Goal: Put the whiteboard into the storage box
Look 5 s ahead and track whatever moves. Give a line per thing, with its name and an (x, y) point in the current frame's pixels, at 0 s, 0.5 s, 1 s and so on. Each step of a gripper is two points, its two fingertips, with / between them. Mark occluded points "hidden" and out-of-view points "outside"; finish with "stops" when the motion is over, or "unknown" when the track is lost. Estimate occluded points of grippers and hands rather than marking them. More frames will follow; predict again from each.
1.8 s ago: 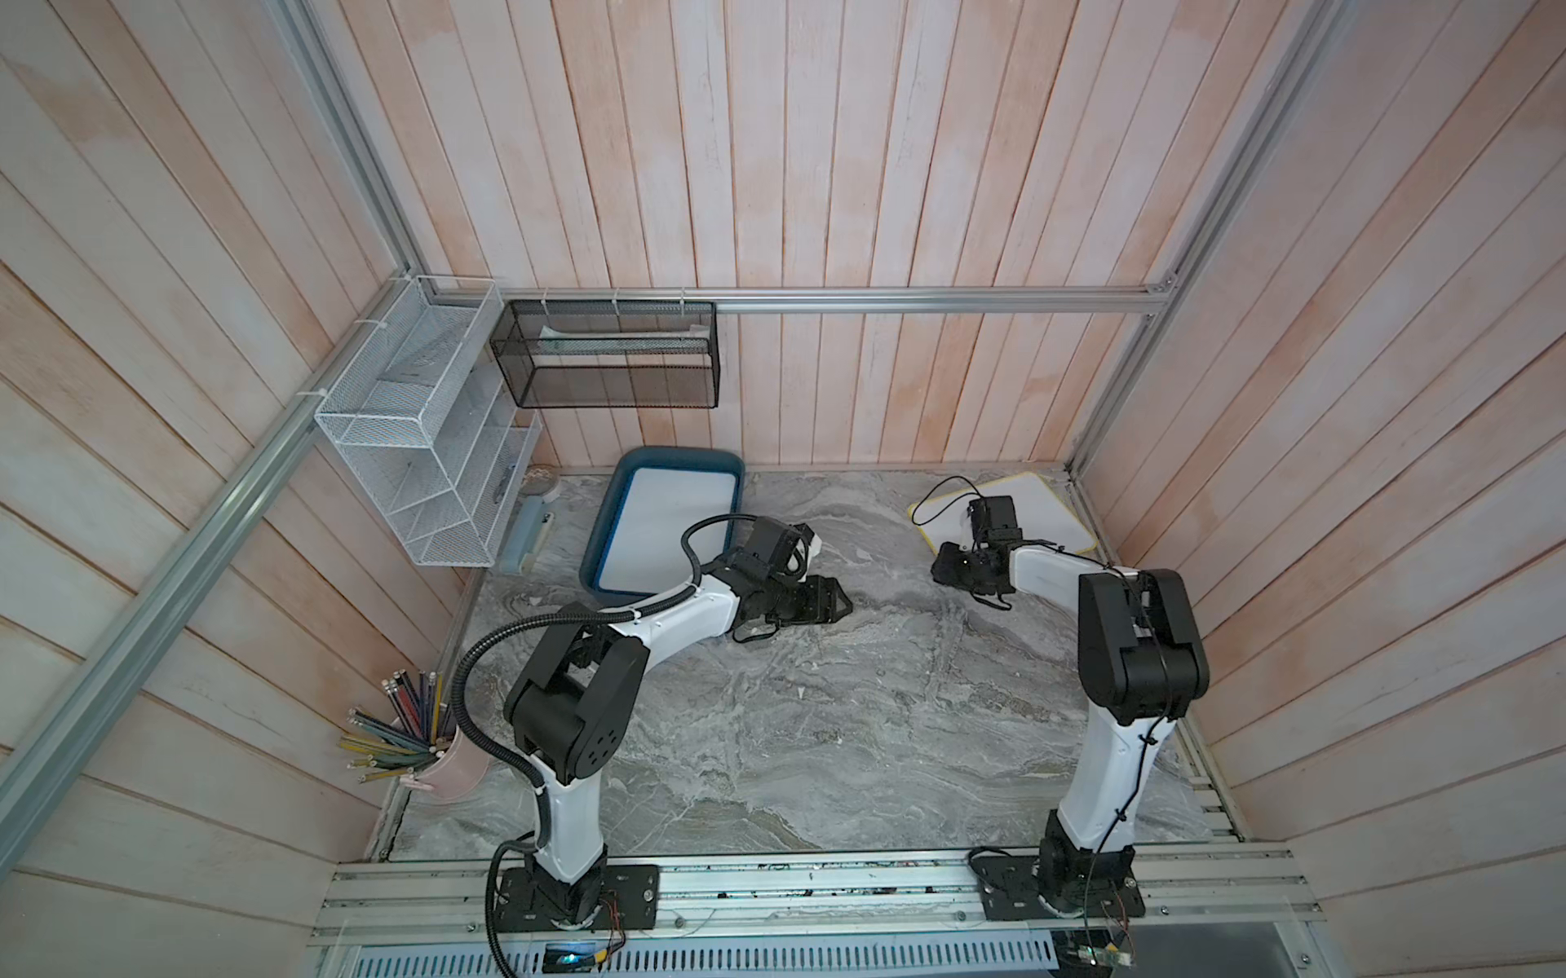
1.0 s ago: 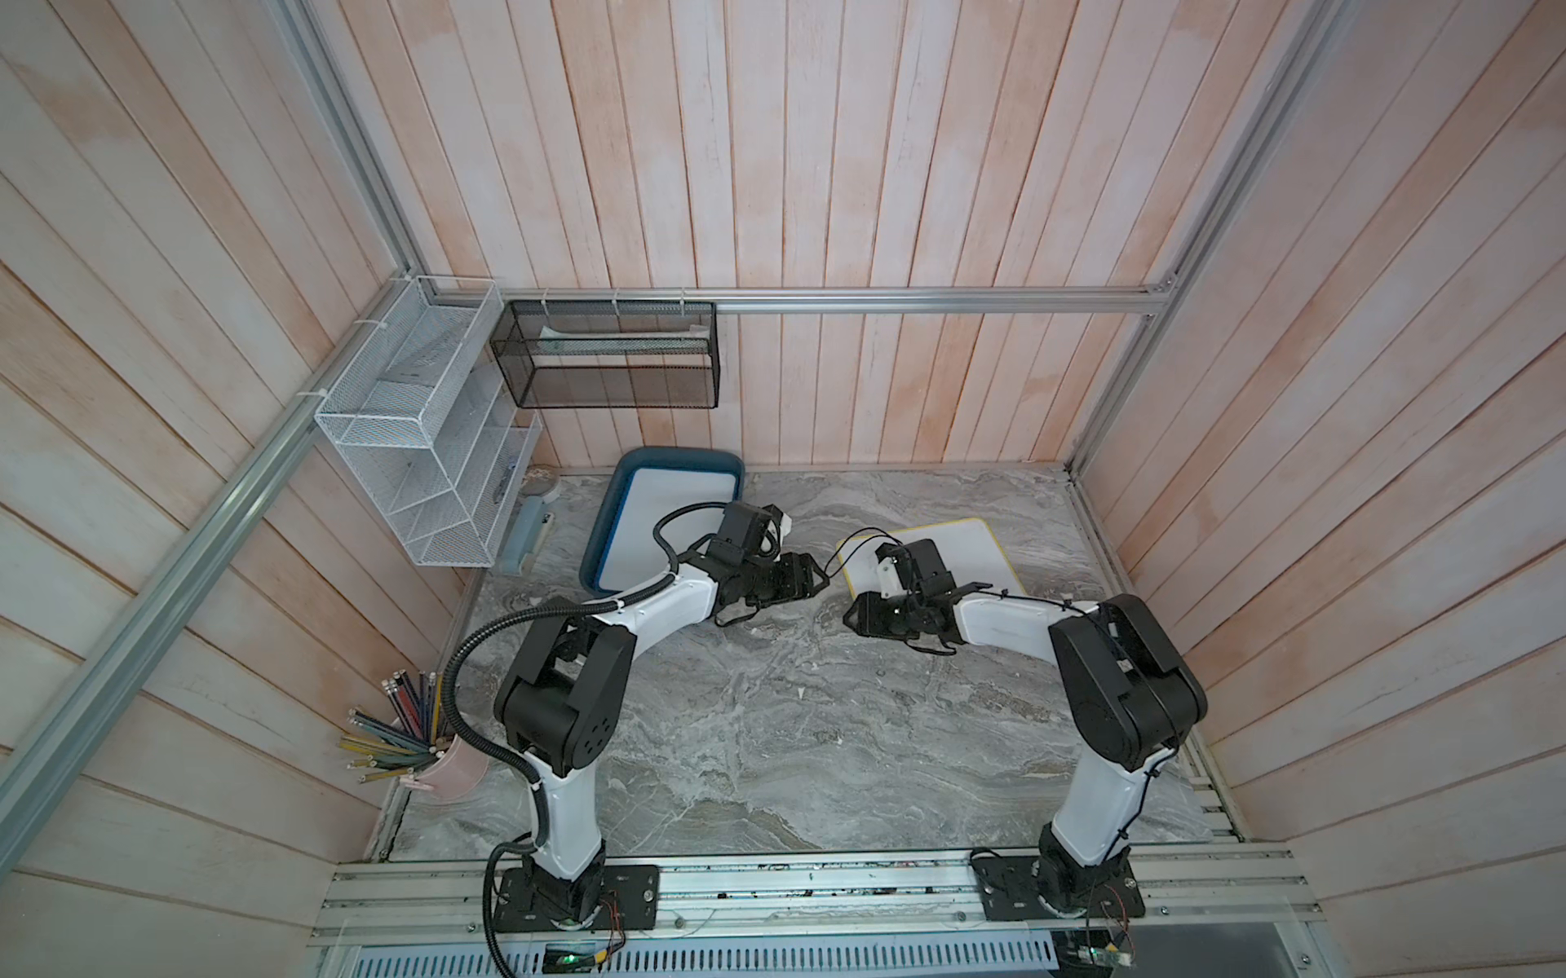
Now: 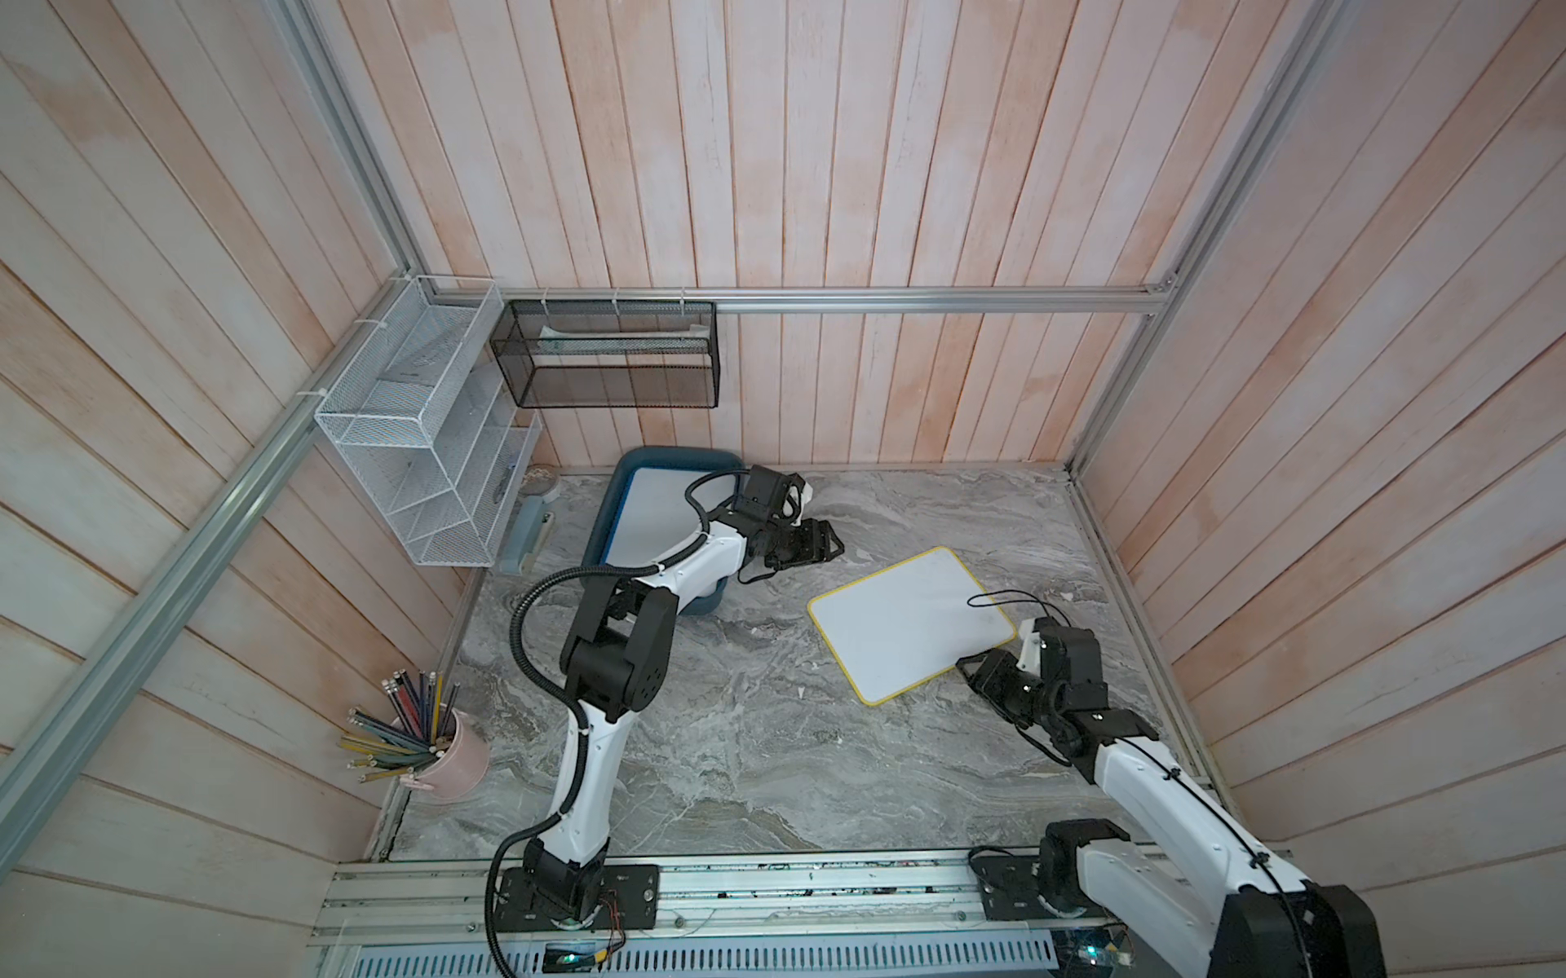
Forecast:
yellow-framed whiteboard: (910, 621) (909, 620) (909, 619) (908, 619) (903, 617) (900, 616) (895, 613) (891, 602) (889, 586) (882, 572) (878, 567)
robot's left gripper: (812, 554)/(842, 548) (826, 552)/(857, 550) (830, 566)/(860, 565) (832, 585)/(862, 585) (826, 620)/(856, 617) (812, 621)/(841, 617) (828, 623)/(858, 620) stops
robot's right gripper: (960, 662)/(977, 679) (964, 672)/(979, 690) (952, 663)/(966, 680) (946, 646)/(959, 661) (944, 617)/(956, 632) (963, 619)/(978, 632) (947, 635)/(962, 648) (941, 617)/(953, 631) (943, 581)/(953, 594) (936, 557)/(943, 568) (934, 548)/(937, 559)

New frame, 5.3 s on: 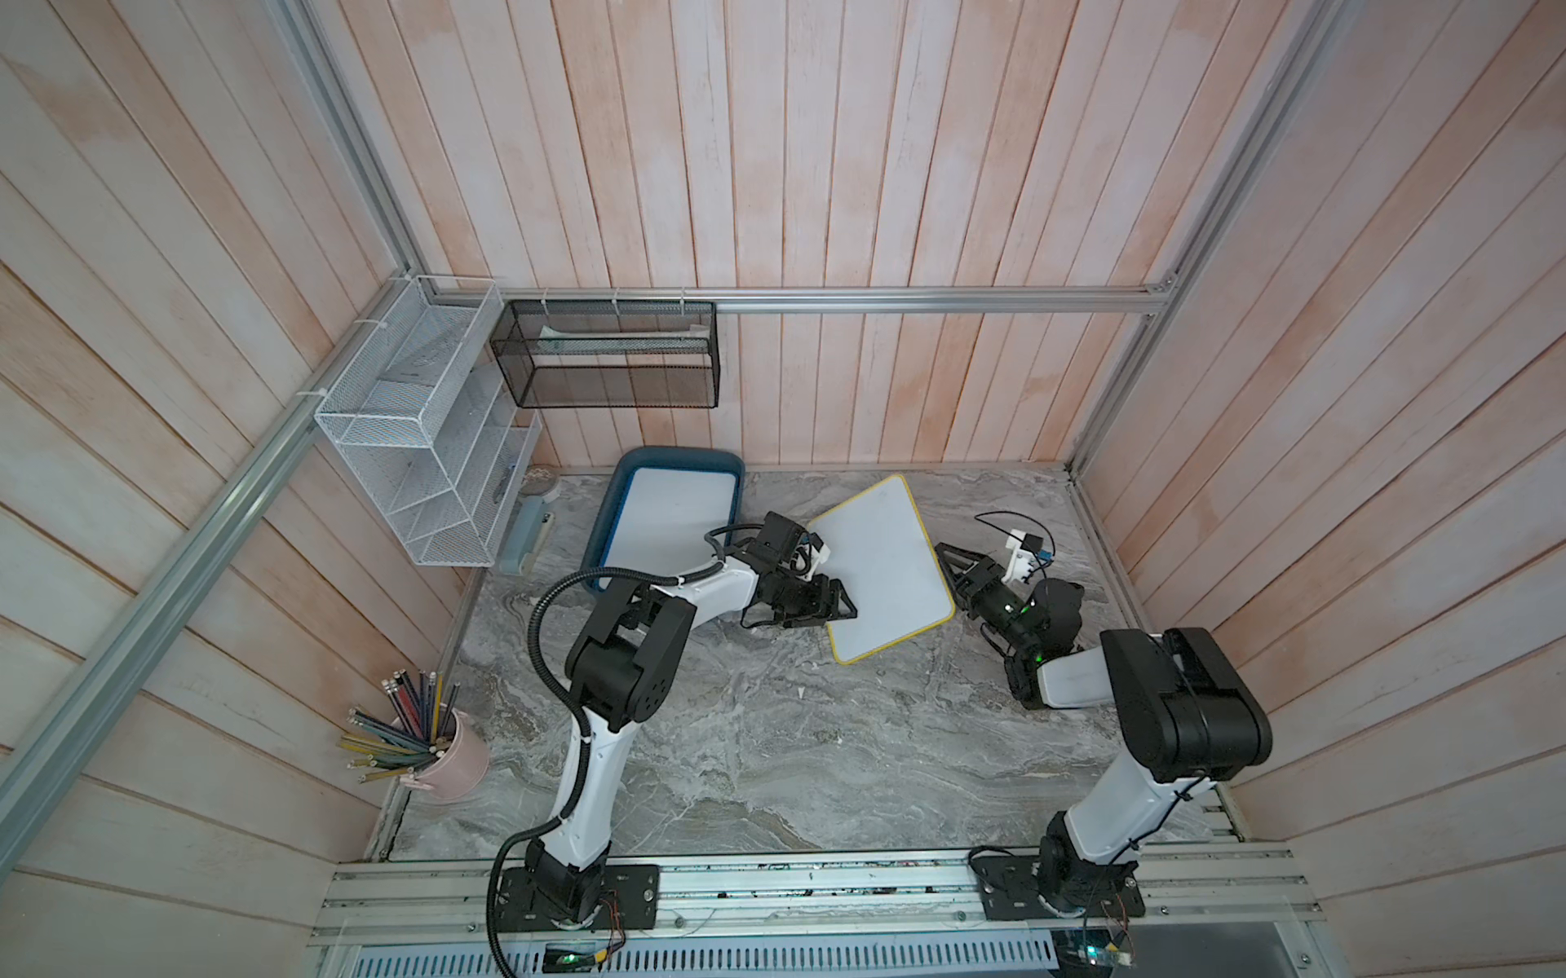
yellow-framed whiteboard: (878, 567) (888, 572) (896, 579) (900, 591) (906, 601) (904, 591) (901, 568) (881, 537) (817, 515) (761, 507) (725, 496)
robot's left gripper: (828, 622)/(857, 616) (826, 610)/(856, 606) (826, 606)/(855, 603) (822, 608)/(850, 604) (821, 614)/(848, 607) (823, 618)/(849, 610) (800, 585)/(830, 579) (745, 542)/(778, 535) (673, 545)/(704, 529) (638, 558)/(667, 538) (634, 558)/(665, 538)
robot's right gripper: (936, 549)/(938, 560) (899, 578)/(900, 591) (899, 596)/(901, 606) (904, 622)/(904, 623) (919, 629)/(919, 629) (921, 616)/(921, 617) (922, 610)/(922, 611) (904, 569)/(904, 570) (837, 551)/(837, 552) (782, 536)/(782, 537) (739, 529)/(740, 530)

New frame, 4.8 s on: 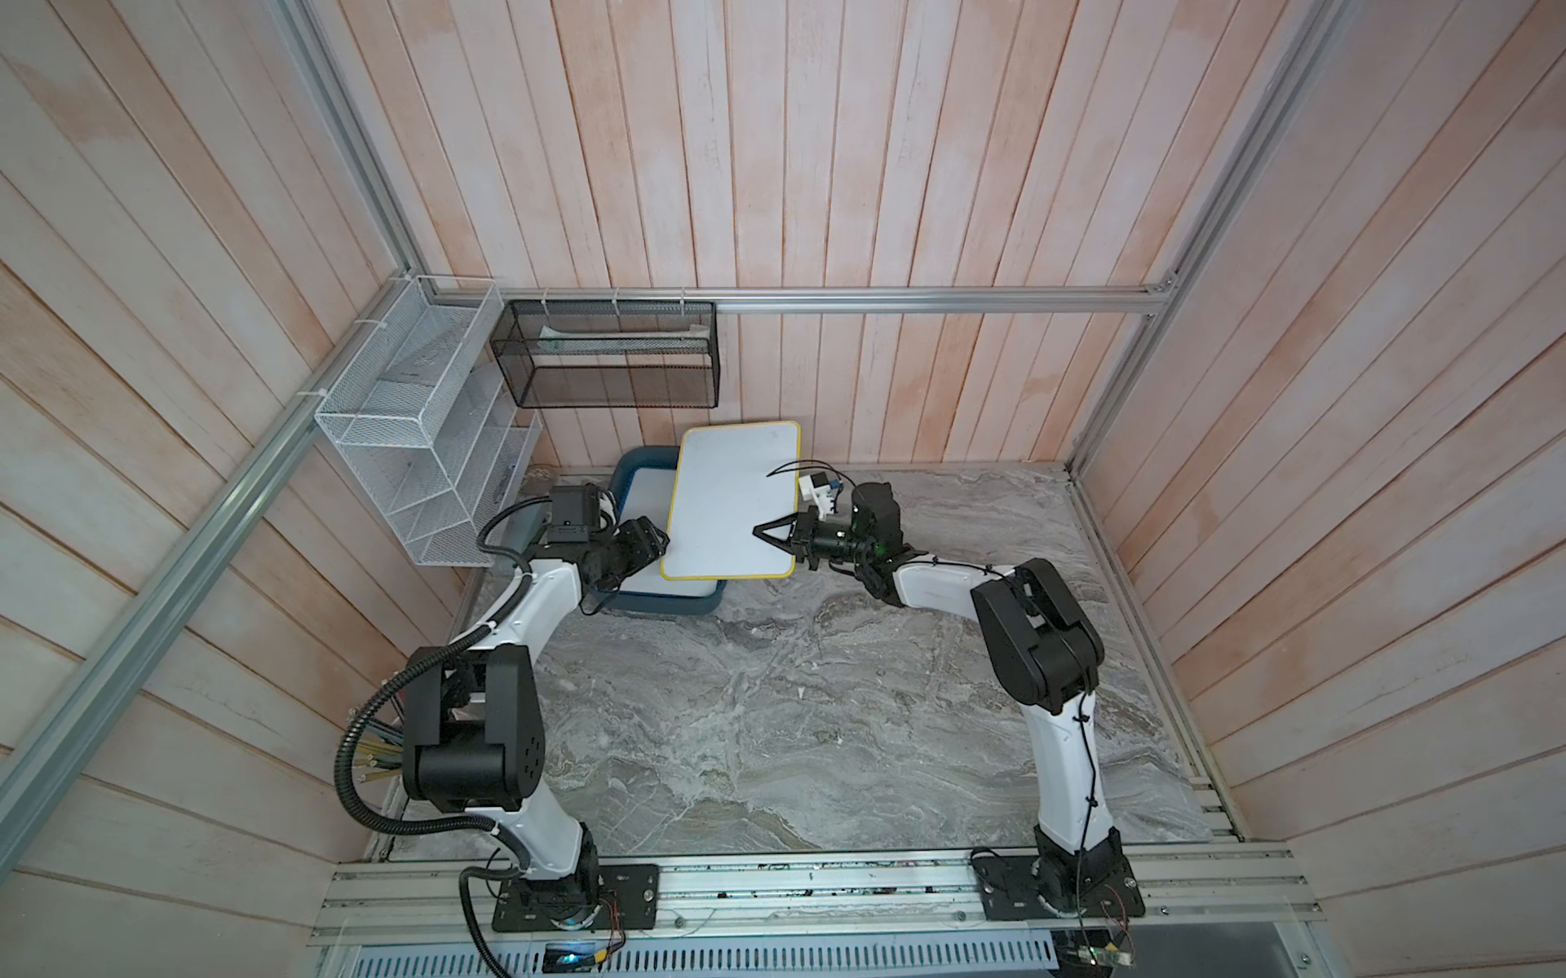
yellow-framed whiteboard: (732, 501) (714, 488) (699, 492) (687, 498) (679, 505) (671, 519) stops
robot's left gripper: (636, 559)/(667, 538) (630, 561)/(661, 542) (630, 568)/(662, 548) (634, 563)/(664, 543) (636, 562)/(666, 541) (637, 562)/(666, 541) (636, 562)/(665, 541) (636, 562)/(665, 542) (639, 562)/(668, 541) (695, 549)/(725, 532) (702, 542)/(732, 527)
robot's right gripper: (753, 531)/(753, 531) (729, 517)/(729, 518) (711, 516)/(711, 517) (690, 520)/(690, 520) (674, 528)/(677, 532) (656, 539)/(672, 548) (660, 550)/(677, 556) (708, 548)/(726, 553) (771, 541)/(787, 546) (763, 550)/(779, 554) (797, 570)/(814, 575)

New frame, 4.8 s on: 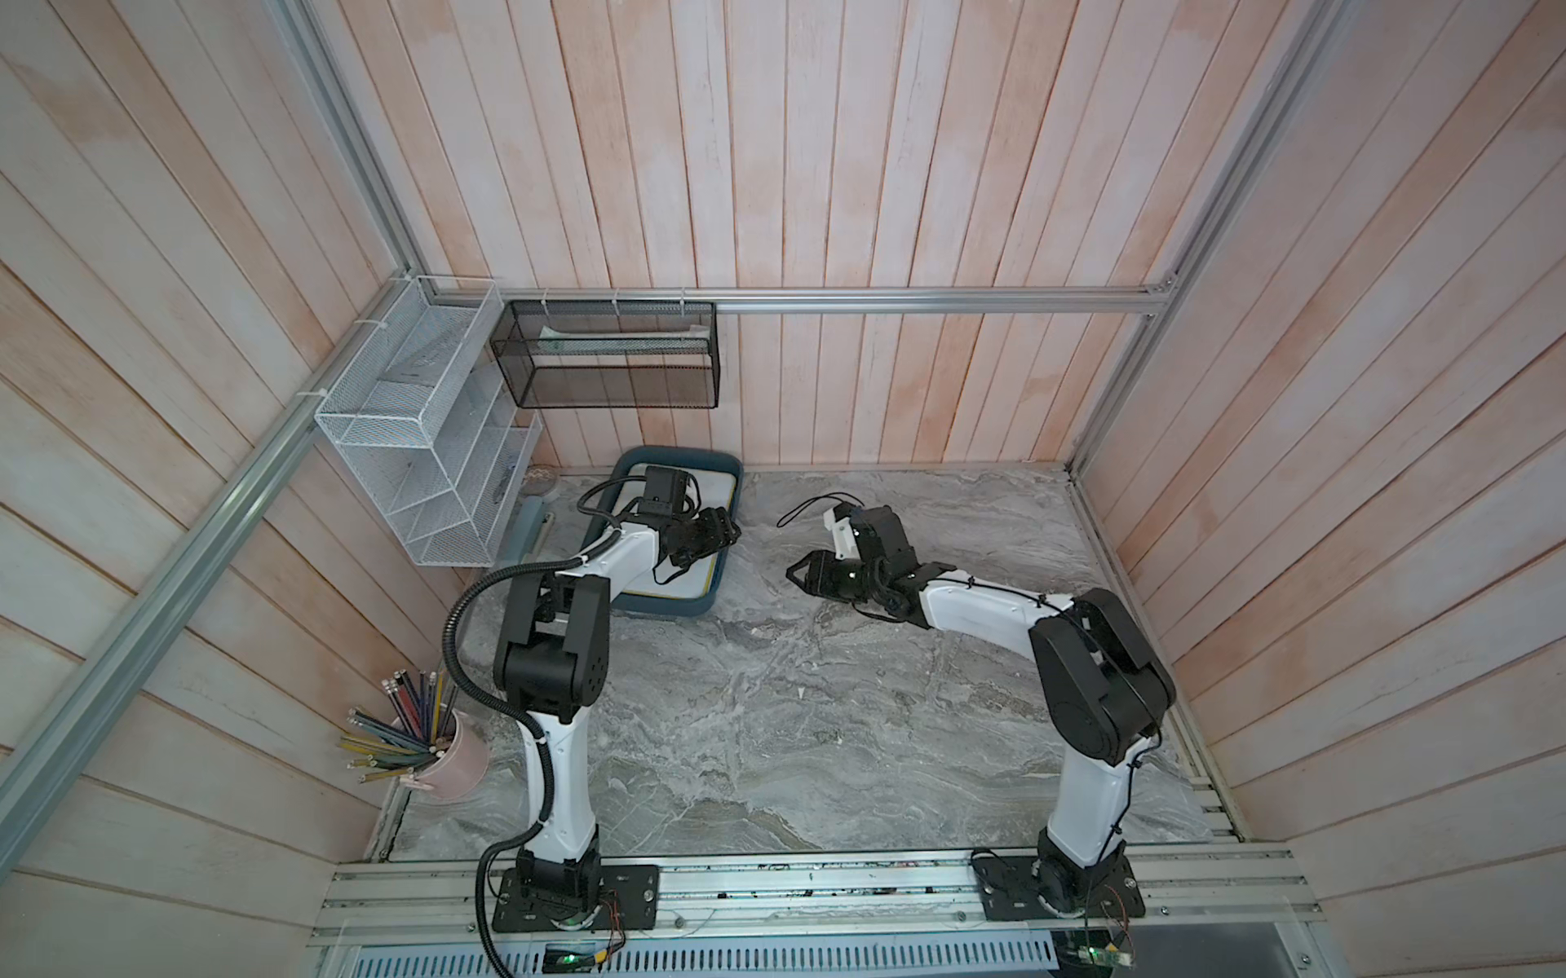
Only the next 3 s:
robot's left gripper: (708, 545)/(738, 530) (691, 548)/(723, 534) (654, 554)/(690, 543) (607, 564)/(662, 545) (552, 610)/(606, 579) (542, 627)/(601, 606) (560, 599)/(620, 588)
robot's right gripper: (787, 572)/(804, 577) (826, 579)/(844, 583) (953, 555)/(979, 560) (1079, 590)/(1132, 626) (1054, 612)/(1111, 640) (1041, 598)/(1101, 617) (1019, 588)/(1079, 599)

